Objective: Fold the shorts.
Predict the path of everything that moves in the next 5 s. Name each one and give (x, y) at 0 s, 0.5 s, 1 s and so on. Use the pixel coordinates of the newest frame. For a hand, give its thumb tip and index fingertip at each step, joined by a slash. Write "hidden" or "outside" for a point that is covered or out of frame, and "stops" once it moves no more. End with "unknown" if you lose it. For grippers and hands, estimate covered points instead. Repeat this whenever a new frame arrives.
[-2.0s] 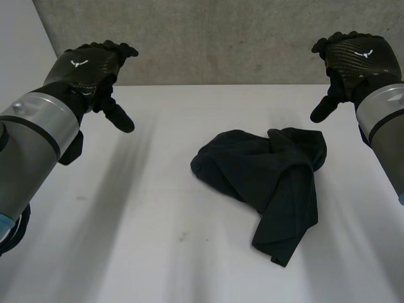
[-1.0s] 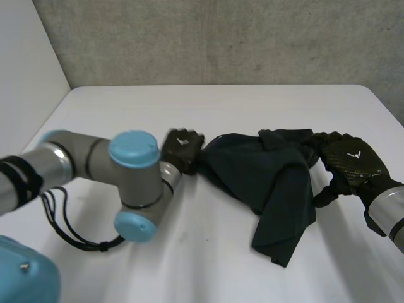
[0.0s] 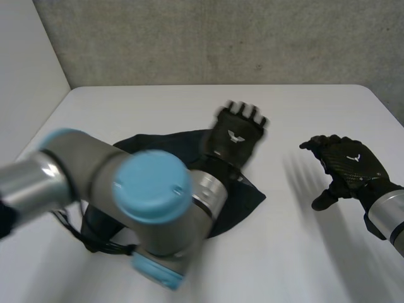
dark shorts: (168, 186) (168, 186) (168, 169) (167, 82) (184, 126) (188, 113) (198, 98) (208, 165) (209, 172) (207, 171) (204, 170)
left robot hand: (240, 178)/(265, 121) (162, 197)/(177, 145) (99, 213)/(107, 165) outside (140, 114)/(145, 96) (135, 74)/(138, 50) (146, 122)/(148, 94) (144, 199)/(153, 166) (130, 217)/(139, 181) (131, 208)/(138, 184) (110, 184)/(119, 157)
right robot hand: (315, 206)/(301, 146) (257, 186)/(244, 143) (211, 169)/(198, 140) outside (249, 106)/(239, 92) (254, 71)/(243, 49) (263, 115)/(252, 90) (279, 198)/(268, 171) (292, 211)/(281, 176) (291, 205)/(280, 175) (297, 184)/(285, 156)

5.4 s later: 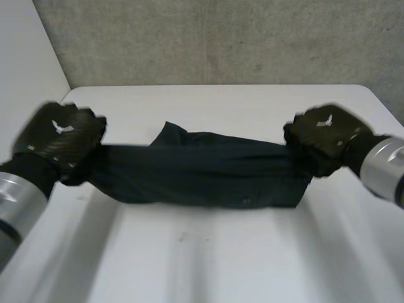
dark shorts: (201, 169) (211, 77) (216, 73) (213, 175) (210, 211) (207, 208) (207, 208) (205, 207) stops
left robot hand: (92, 164)/(103, 136) outside outside (142, 208)/(146, 184) (140, 214)/(152, 176) (162, 154)/(182, 116) (171, 150)/(183, 126) (154, 156)/(167, 123) (138, 177)/(153, 127) (131, 265)/(148, 213) (129, 287)/(145, 251)
right robot hand: (301, 167)/(288, 141) outside outside (285, 204)/(274, 184) (301, 244)/(287, 223) (301, 241)/(286, 219) (300, 243)/(286, 220) (299, 244)/(285, 221) (297, 243)/(283, 219) (293, 237)/(279, 204) (292, 237)/(278, 204)

